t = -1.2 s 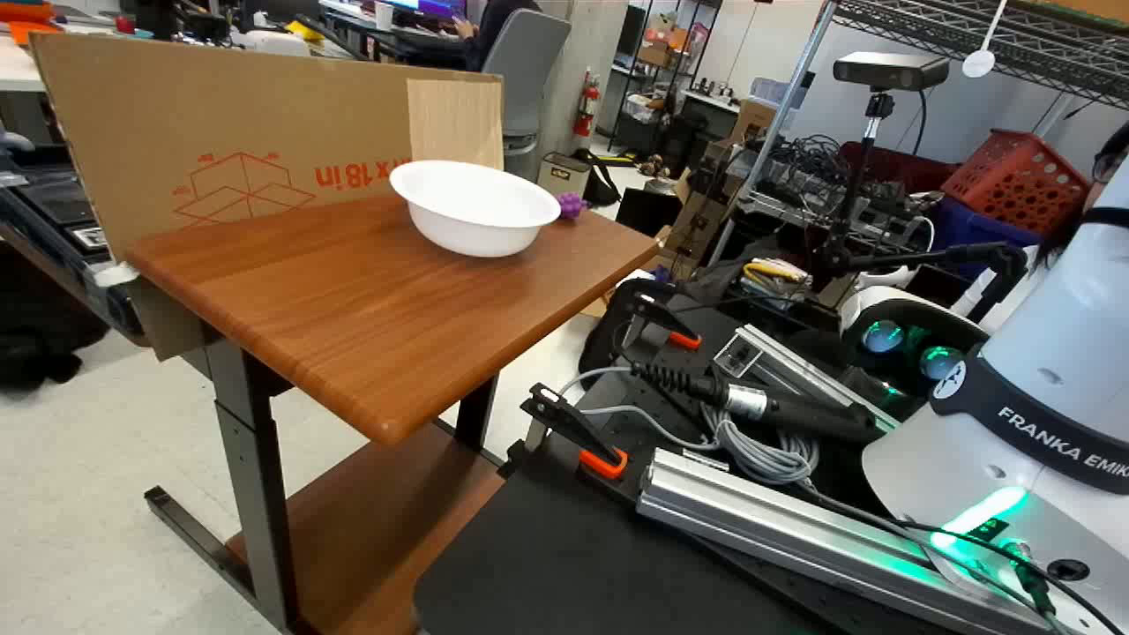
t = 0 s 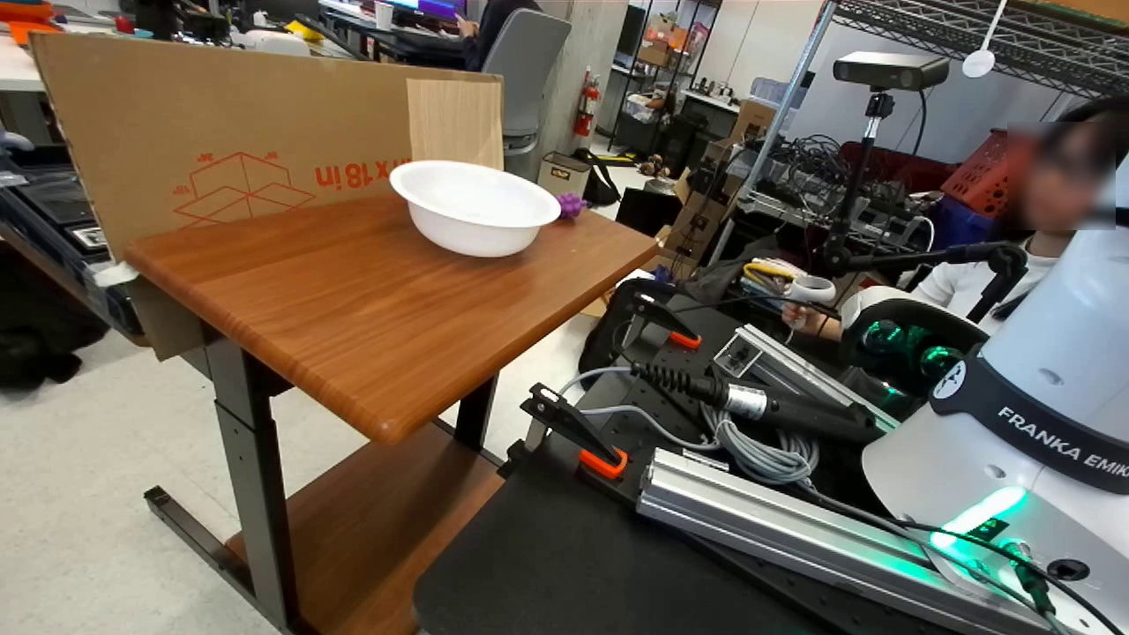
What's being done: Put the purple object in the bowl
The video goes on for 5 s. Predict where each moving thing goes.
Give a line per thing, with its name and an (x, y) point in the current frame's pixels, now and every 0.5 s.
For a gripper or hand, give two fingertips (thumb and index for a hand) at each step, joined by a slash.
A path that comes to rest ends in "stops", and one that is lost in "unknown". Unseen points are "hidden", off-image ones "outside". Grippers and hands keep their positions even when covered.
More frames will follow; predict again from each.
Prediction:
human hand: (797, 305)/(783, 314) (787, 323)/(775, 332) (796, 321)/(784, 329) (834, 290)/(820, 301) (816, 328)/(803, 336) (818, 339)/(805, 346) (823, 346)/(810, 353) (827, 353)/(815, 360) outside outside outside
gripper: outside (611, 11)/outside (574, 28)/(553, 13) (572, 36)/(558, 25) (604, 44)/(611, 47) (542, 69)/(536, 93) (533, 114)/(521, 138) (553, 152)/(555, 170) (576, 163)/(586, 180) (573, 178)/(578, 198) (575, 198)/(577, 215)

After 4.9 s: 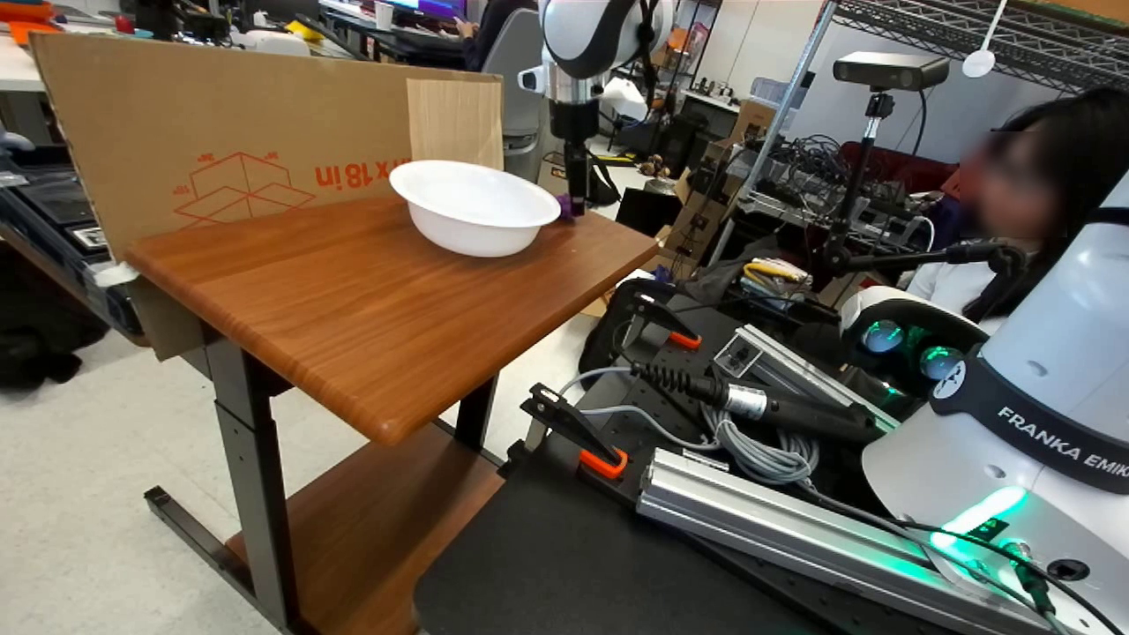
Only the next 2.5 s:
purple toy grapes: (566, 205) (562, 203) (536, 144) (511, 124) (492, 148) (474, 172)
gripper: (575, 191)/(578, 212) (571, 200)/(572, 213) (554, 165)/(554, 178) (519, 96)/(520, 111) (464, 129)/(467, 146) (477, 175)/(480, 192)

